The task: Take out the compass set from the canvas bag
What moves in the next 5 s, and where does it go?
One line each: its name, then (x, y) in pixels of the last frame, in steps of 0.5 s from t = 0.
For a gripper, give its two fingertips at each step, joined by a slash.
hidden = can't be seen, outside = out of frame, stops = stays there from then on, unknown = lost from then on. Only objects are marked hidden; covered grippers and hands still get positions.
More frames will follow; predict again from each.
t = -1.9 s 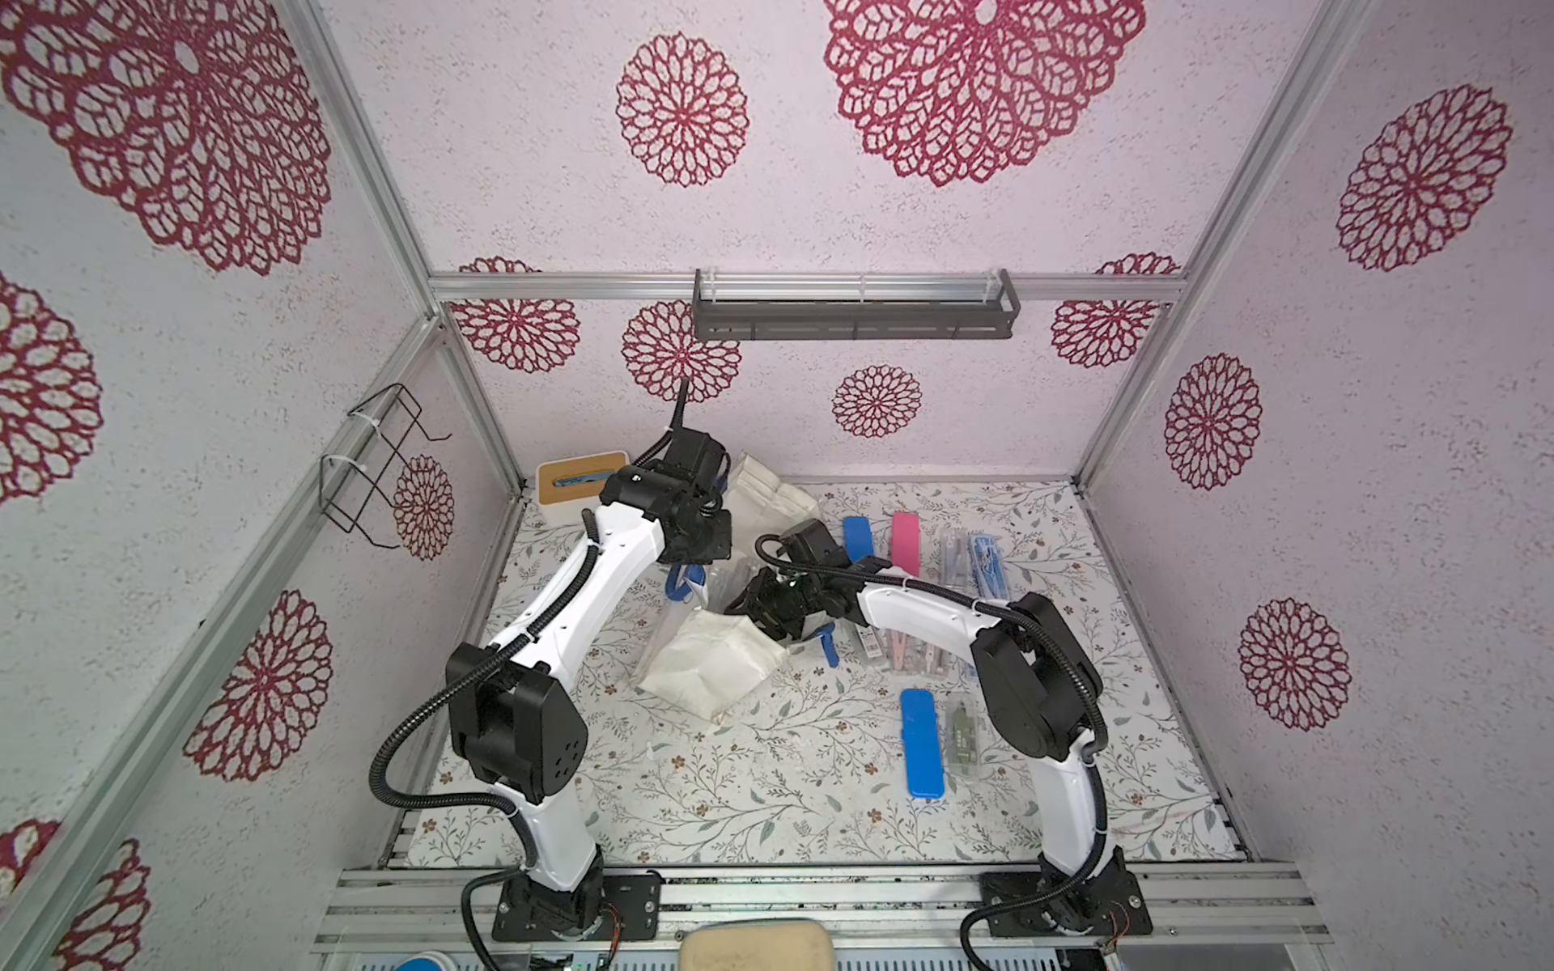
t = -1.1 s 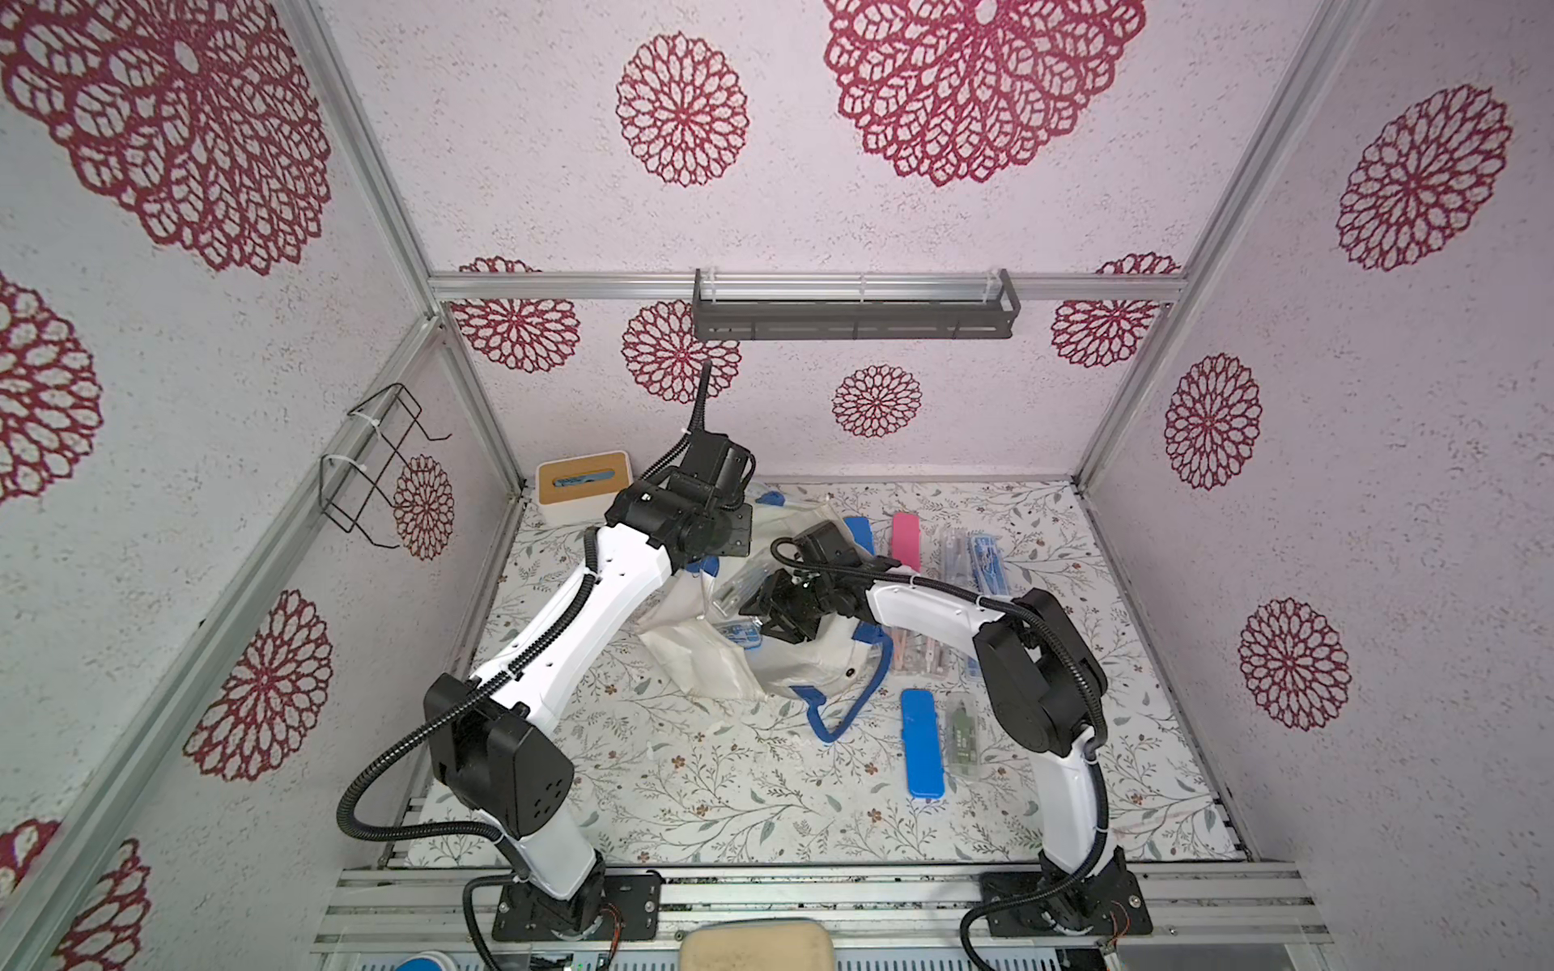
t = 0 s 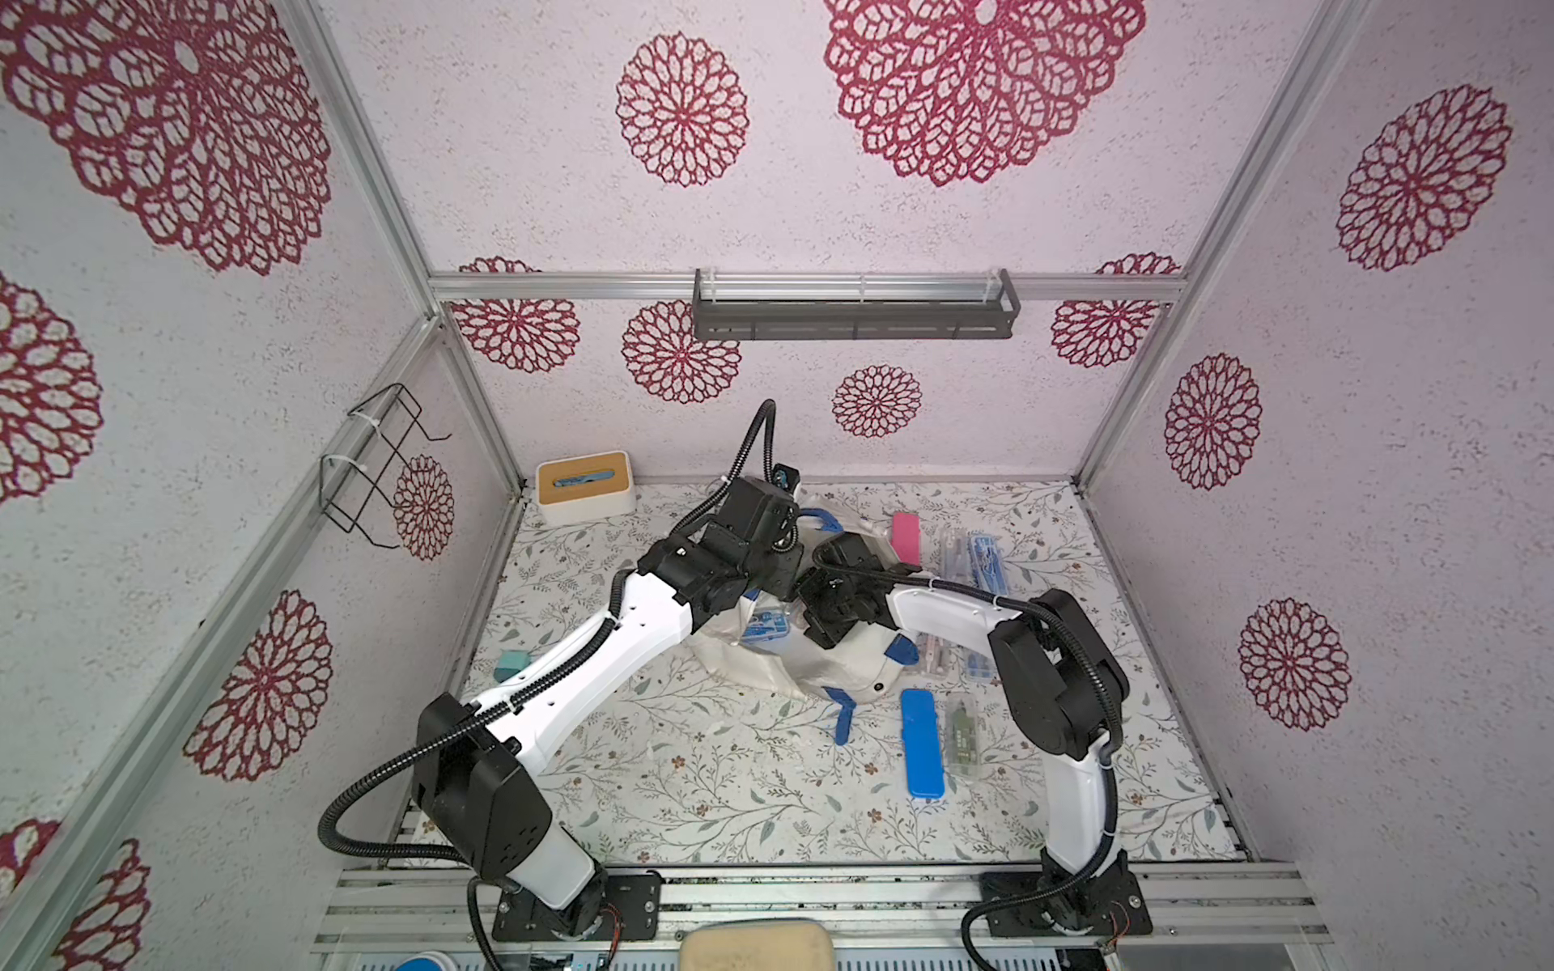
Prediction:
white canvas bag with blue handles: (796, 621) (800, 617) (792, 608) (779, 595) (766, 579) (749, 585) (737, 596) (739, 590) (730, 582) (709, 570) (685, 562)
clear compass case with blue contents: (767, 624) (769, 624) (760, 619) (757, 611) hidden hidden (726, 578) hidden hidden hidden hidden
clear compass case with silver tools: hidden hidden hidden (758, 573) (761, 567) (756, 570) (752, 578) (756, 577) (751, 573) (721, 563) (680, 554)
clear compass case with silver tools: hidden hidden hidden hidden hidden hidden (730, 571) (734, 572) (730, 569) (702, 561) (661, 556)
robot's left gripper: (776, 547)/(779, 548) (779, 551)/(782, 552) (753, 539)/(756, 540) (729, 534)/(732, 535) (712, 538)/(715, 538) (694, 525)/(698, 525) (681, 525)/(685, 525) (688, 524)/(691, 524) (659, 516)/(663, 515) (625, 521)/(628, 520) (601, 530)/(604, 529)
robot's right gripper: (783, 598)/(807, 630) (788, 607)/(804, 627) (774, 598)/(791, 615) (761, 582)/(780, 597) (785, 567)/(804, 582) (866, 548)/(885, 563) (860, 659)/(881, 672) (849, 646)/(869, 660) (875, 631)/(895, 646) (876, 683)/(900, 695) (836, 664)/(861, 670)

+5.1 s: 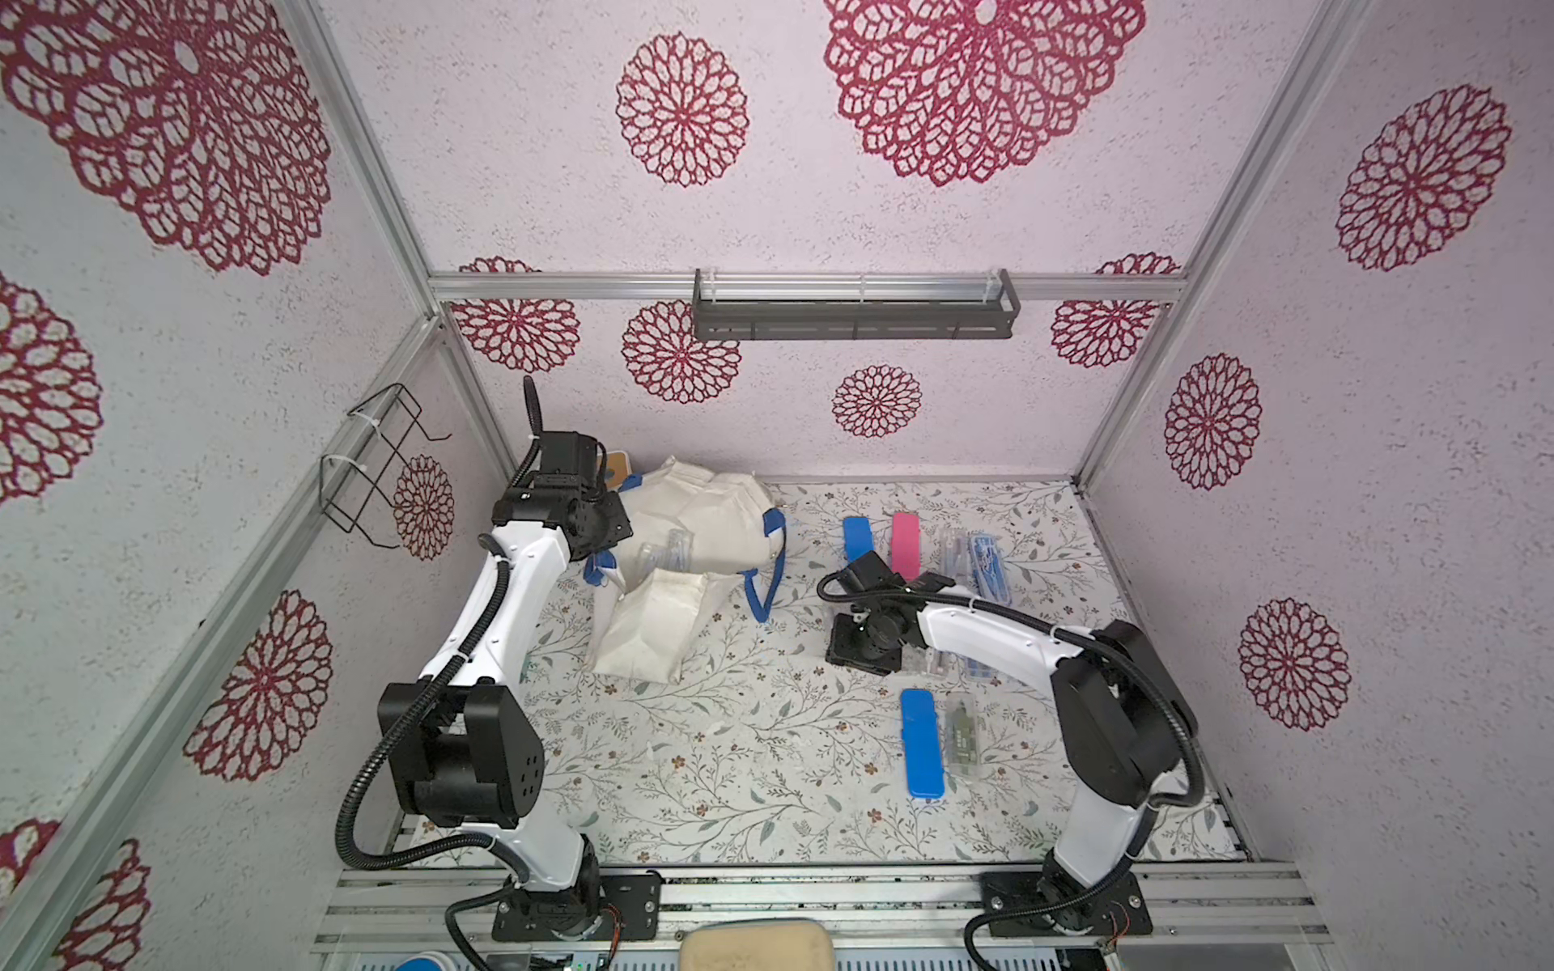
white canvas bag with blue handles: (682, 561) (685, 562) (696, 567) (729, 586) (752, 606) (762, 607) (763, 606) (764, 611) (766, 614) (760, 608) (746, 597)
clear compass case with pinkish contents: (845, 612) (844, 587) (842, 567) (840, 566) hidden hidden hidden hidden hidden hidden hidden
clear compass case with blue contents: hidden hidden hidden (706, 607) (741, 621) (756, 619) (760, 619) (760, 626) (760, 630) (757, 622) (750, 609)
clear compass case with silver tools: (675, 553) (669, 559) (677, 565) (724, 573) (765, 583) (773, 584) (775, 578) hidden hidden hidden hidden
clear compass case with silver tools: (656, 556) (653, 563) (662, 570) (694, 578) hidden hidden hidden hidden hidden hidden hidden
robot's left gripper: (601, 532)/(605, 531) (609, 535)/(612, 534) (655, 542)/(658, 542) (700, 542)/(703, 542) (754, 542)/(757, 542) (759, 540)/(763, 540) (762, 536)/(765, 536) (769, 551)/(772, 552) (772, 564)/(775, 564) (775, 566)/(779, 566) (744, 552)/(747, 551)
robot's right gripper: (830, 659)/(855, 665) (819, 602)/(842, 607) (828, 590)/(861, 601) (858, 545)/(872, 558) (779, 586)/(791, 605) (819, 554)/(835, 575) (772, 617)/(784, 632) (757, 607)/(775, 641) (758, 605)/(773, 641) (754, 608)/(763, 633) (751, 598)/(764, 621)

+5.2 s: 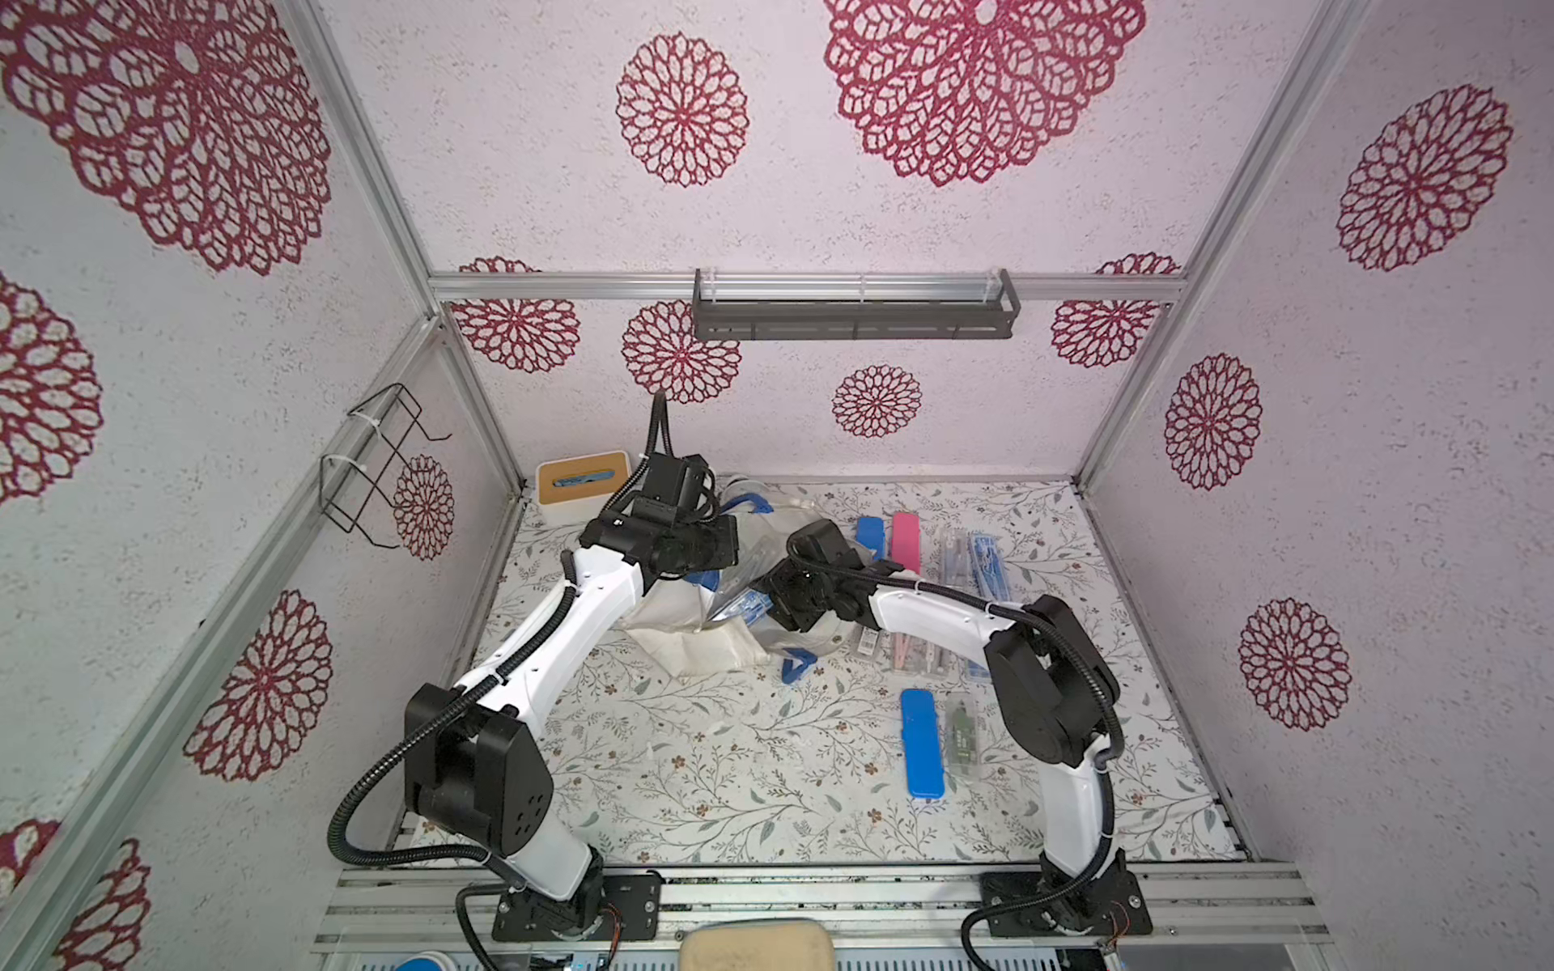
white canvas bag with blue handles: (741, 592) (737, 585) (721, 578) (705, 577) (690, 580) (675, 586) (661, 605) (670, 615) (696, 615) (716, 602) (728, 608)
clear compass case with blue contents: (748, 604) (786, 548) (860, 528) (867, 556) (828, 606) (799, 643) (811, 629) (817, 613) stops
clear compass case with silver tools: hidden (738, 566) (715, 567) (691, 570) (670, 575) (651, 581) (641, 594) (658, 595) (694, 591) (716, 583) (730, 587)
clear compass case with silver tools: hidden hidden (685, 573) (674, 576) (656, 581) (639, 588) (631, 602) (644, 608) (674, 613) (697, 604) hidden
robot's left gripper: (729, 546)/(732, 546) (721, 548)/(724, 547) (681, 541)/(684, 540) (620, 558)/(623, 557) (619, 561)/(622, 561) (621, 561)/(624, 560) (612, 562)/(615, 562) (622, 567)/(625, 566) (661, 560)/(664, 559) (687, 541)/(690, 541) (707, 544)/(710, 544)
robot's right gripper: (753, 586)/(768, 608) (790, 518)/(810, 537) (891, 463)/(909, 485) (878, 544)/(897, 559) (812, 606)/(829, 614) (764, 648)/(785, 656) (749, 637)/(767, 646) (785, 608)/(805, 623) (781, 531)/(796, 544) (737, 572)/(752, 582) (745, 566)/(761, 580)

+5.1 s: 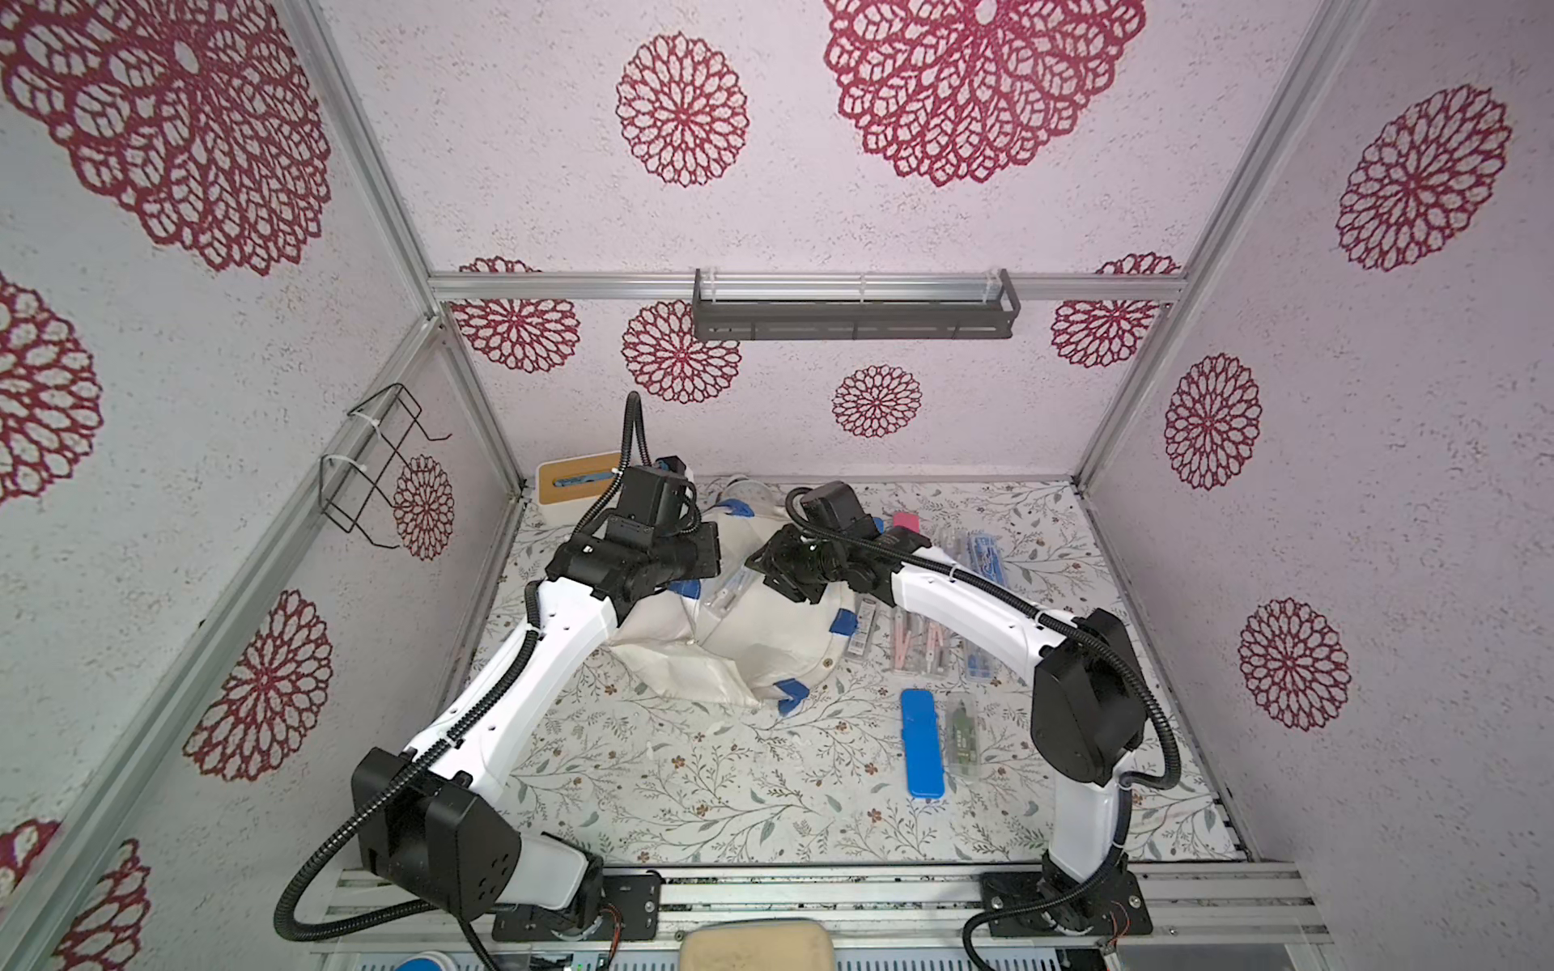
white canvas bag with blue handles: (731, 609) (731, 607) (731, 605) (737, 607) (749, 611) (755, 609) (754, 609) (754, 611) (756, 614) stops
clear compass case with silver tools: (733, 587) hidden hidden hidden hidden hidden hidden hidden (752, 621) (760, 621) hidden
robot's left gripper: (708, 546)/(712, 546) (709, 549)/(712, 548) (709, 545)/(713, 544) (718, 548)/(721, 547) (741, 553)/(744, 552) (751, 559)/(754, 559) (753, 559)/(756, 558) (747, 557)/(751, 557) (740, 557)/(744, 557) (749, 562)/(753, 562) (771, 566)/(775, 566)
robot's right gripper: (746, 563)/(762, 579) (775, 549)/(794, 562) (735, 589)/(747, 599) (705, 581)/(726, 609) (712, 572)/(738, 602) (708, 571)/(728, 597) (718, 580)/(726, 594) (728, 583)/(733, 594) (743, 563)/(752, 588) (753, 592)/(772, 622) (751, 603)/(765, 624)

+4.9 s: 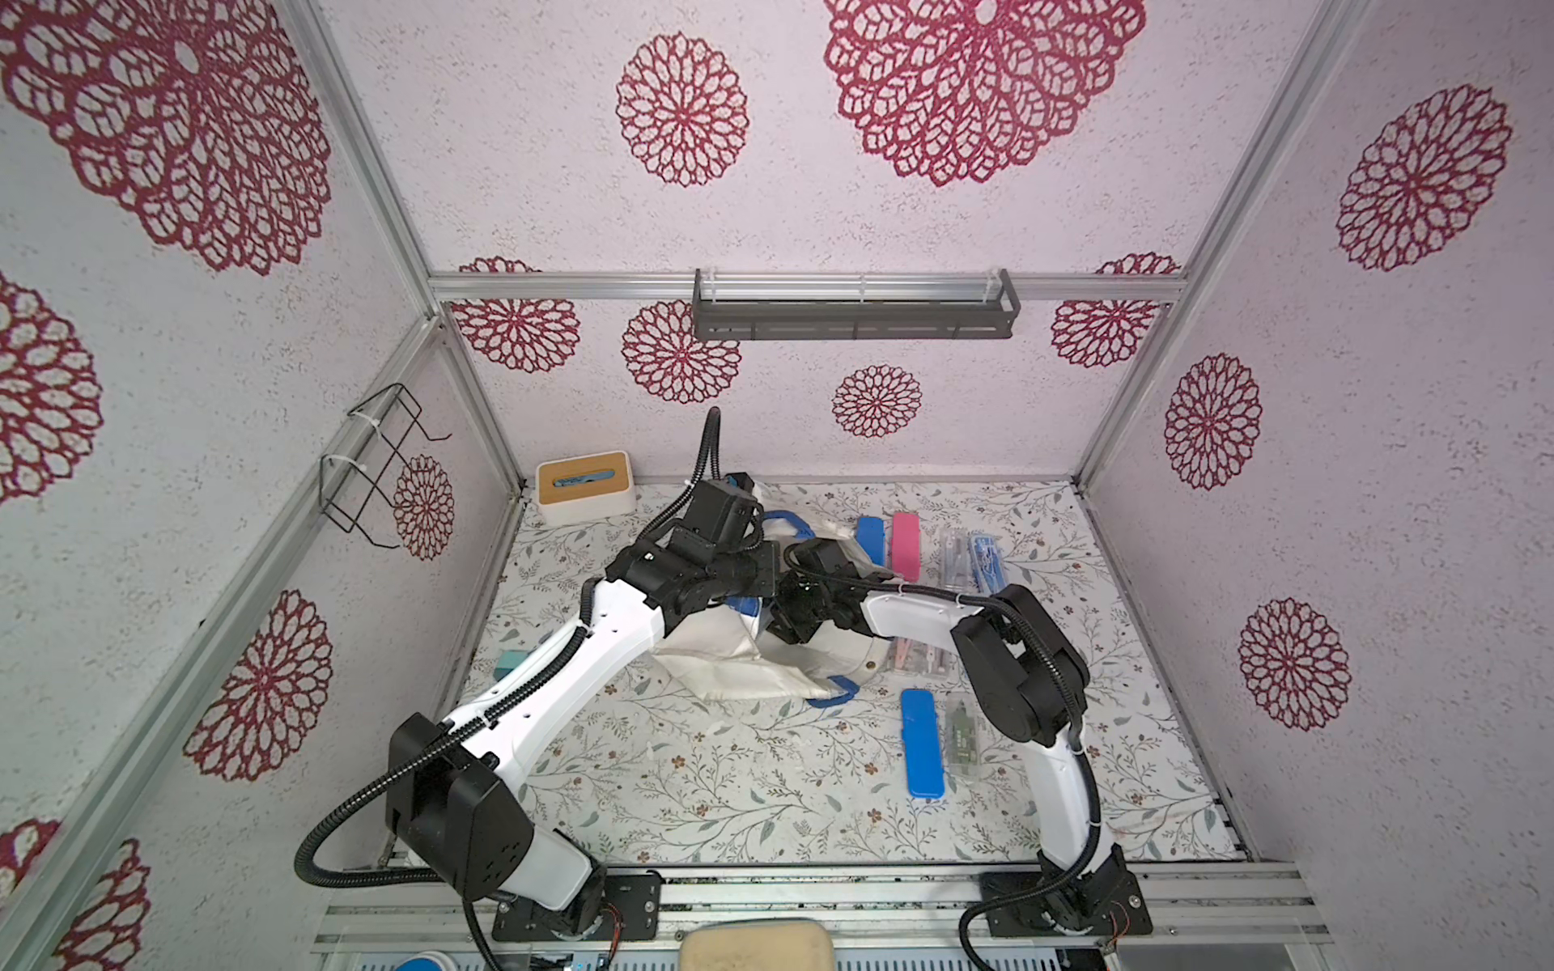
white canvas bag with blue handles: (767, 617) (764, 614) (752, 601) (746, 594) (736, 585) (705, 581) (671, 588) (683, 597) (697, 606) (712, 601) (727, 596)
clear compass case with silver tools: hidden hidden (748, 600) (743, 584) (758, 541) (849, 511) (856, 611) (844, 665) (835, 704) stops
clear compass case with silver tools: hidden hidden hidden hidden hidden (685, 561) (658, 556) (678, 567) (697, 575) (709, 576) (721, 577)
robot's left gripper: (771, 566)/(774, 566) (758, 555)/(761, 555) (731, 548)/(734, 547) (720, 545)/(723, 545) (712, 551)/(716, 550) (665, 544)/(668, 543) (629, 521)/(631, 519) (641, 533)/(643, 531) (659, 546)/(662, 545) (685, 547)/(687, 546) (697, 519)/(700, 518)
robot's right gripper: (750, 601)/(766, 624) (745, 591)/(759, 609) (739, 574)/(754, 592) (747, 554)/(763, 572) (766, 509)/(779, 527) (864, 461)/(874, 481) (838, 618)/(858, 631) (823, 686)/(847, 694) (836, 662)/(870, 674) (772, 573)/(785, 576) (718, 599)/(735, 604)

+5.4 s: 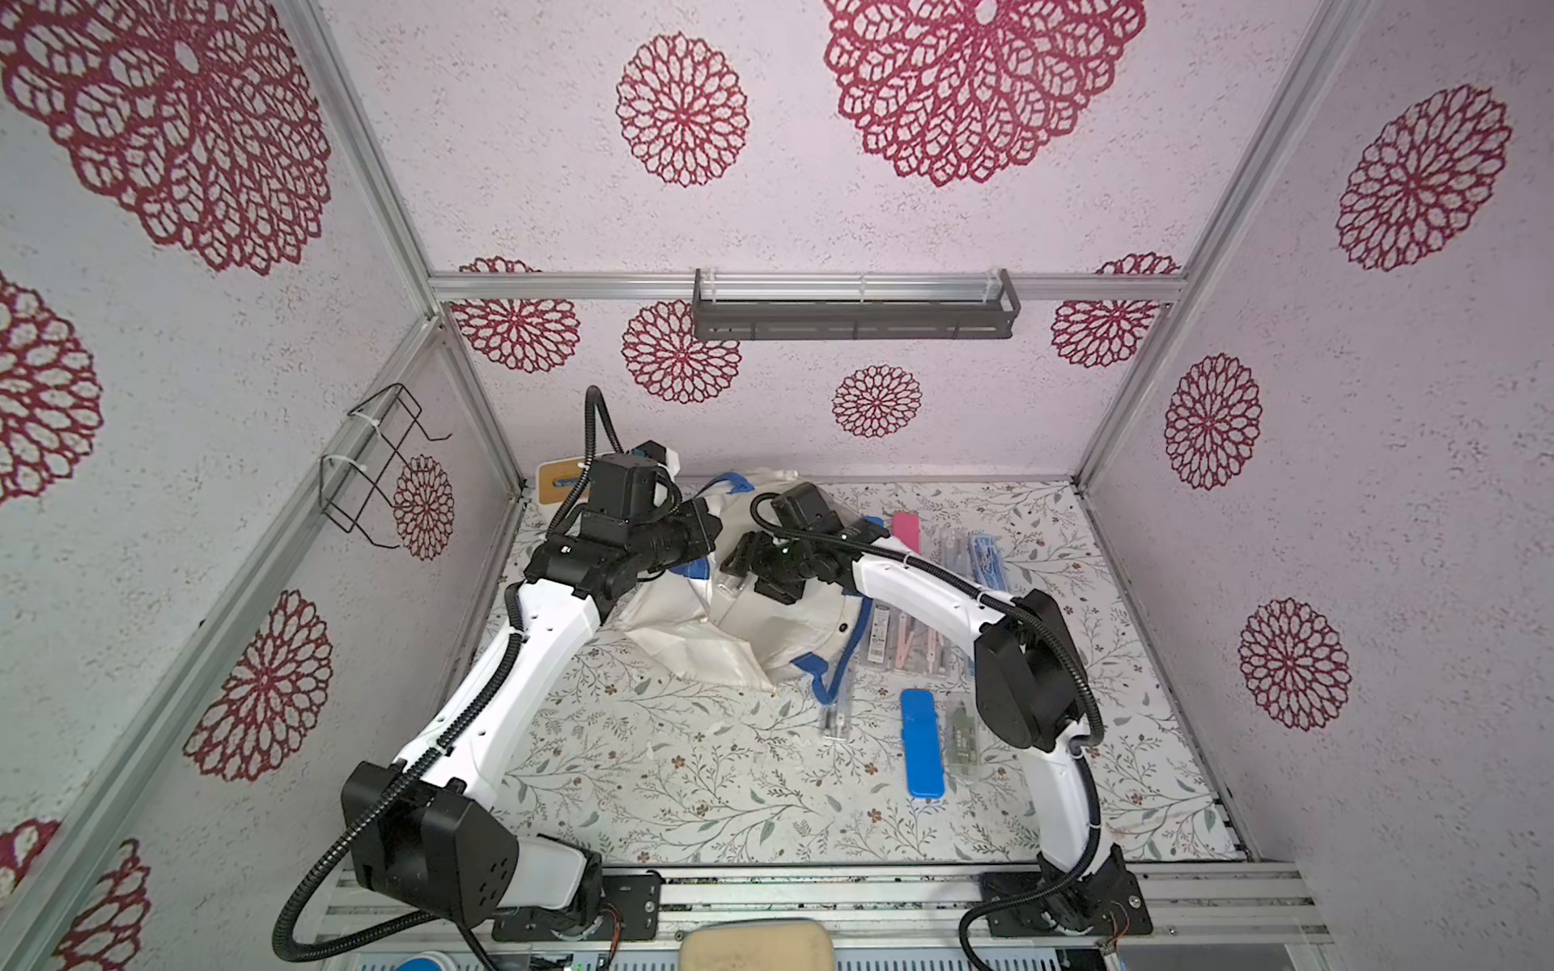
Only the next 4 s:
white canvas bag with blue handles: (738, 592) (752, 580) (766, 568) (787, 558) (787, 561) (741, 578) (720, 567) (691, 561) (675, 563)
clear compass case with silver tools: (731, 578) hidden hidden hidden hidden (741, 549) (758, 520) (798, 506) (804, 655)
robot's left gripper: (718, 525)/(721, 524) (743, 535)/(746, 534) (762, 545)/(765, 544) (774, 544)/(777, 544) (771, 544)/(774, 544) (718, 529)/(721, 528) (695, 534)/(697, 532) (640, 546)/(641, 543) (622, 561)/(625, 558)
robot's right gripper: (722, 567)/(753, 586) (741, 552)/(768, 577) (736, 537)/(751, 560) (734, 511)/(744, 537) (737, 520)/(743, 539) (730, 544)/(739, 562) (737, 527)/(750, 543) (791, 495)/(808, 509) (791, 664)/(815, 671)

